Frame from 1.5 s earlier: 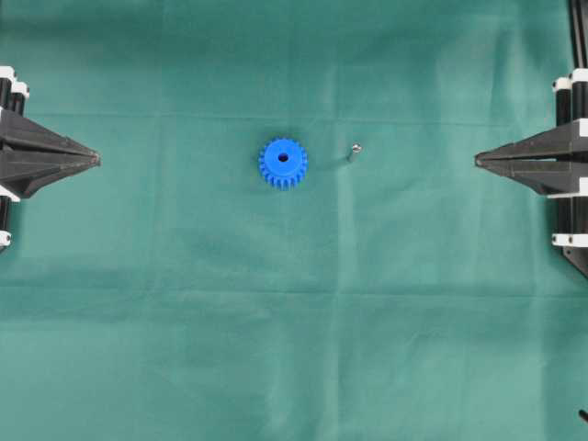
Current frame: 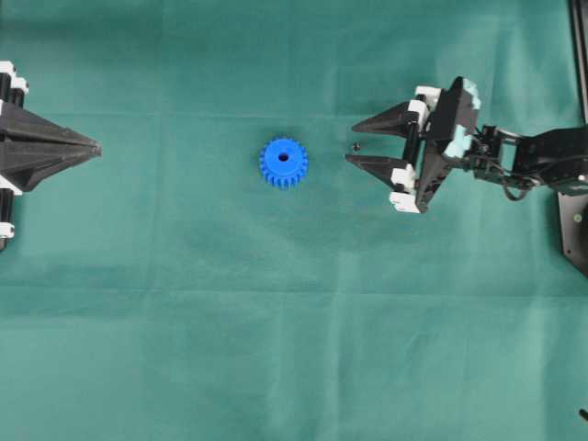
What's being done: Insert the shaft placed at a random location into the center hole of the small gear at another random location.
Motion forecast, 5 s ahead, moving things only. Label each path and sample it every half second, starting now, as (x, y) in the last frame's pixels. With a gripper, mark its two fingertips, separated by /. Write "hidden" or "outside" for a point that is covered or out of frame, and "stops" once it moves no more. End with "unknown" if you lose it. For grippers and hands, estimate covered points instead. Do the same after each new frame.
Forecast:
small metal shaft: (354, 152) (354, 152) (354, 149) (349, 136) (322, 140) (296, 144) (275, 147) (274, 150) (276, 139) (279, 149) (282, 152)
robot's left gripper: (77, 153)/(77, 158) (74, 150)/(74, 155) (73, 150)/(73, 155) (70, 150)/(70, 155) (70, 149)/(70, 154) (67, 148)/(67, 153) stops
robot's right gripper: (351, 155)/(363, 120) (352, 147)/(358, 131) (352, 145)/(357, 132) (353, 128)/(358, 114) (328, 128)/(332, 114) (269, 136)/(272, 121) (269, 143)/(273, 129) (269, 143)/(273, 129) (272, 134)/(275, 119) (274, 143)/(277, 129) (275, 145)/(278, 131)

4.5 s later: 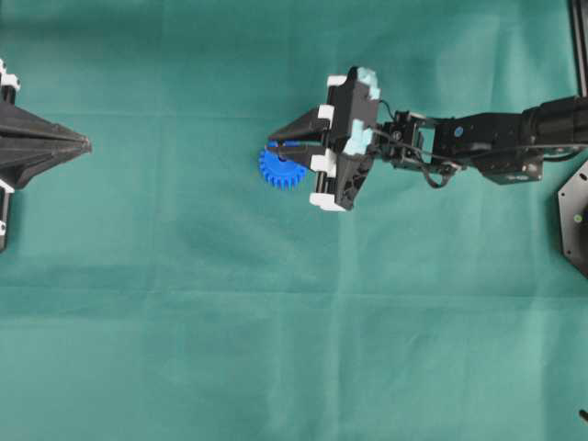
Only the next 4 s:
robot's right gripper: (274, 143)/(278, 129) (274, 145)/(278, 131) (277, 152)/(281, 138) (279, 154)/(282, 141) (273, 168)/(288, 121) (273, 153)/(286, 103) (309, 161)/(321, 111) (384, 174)/(394, 122) (415, 178)/(424, 126)

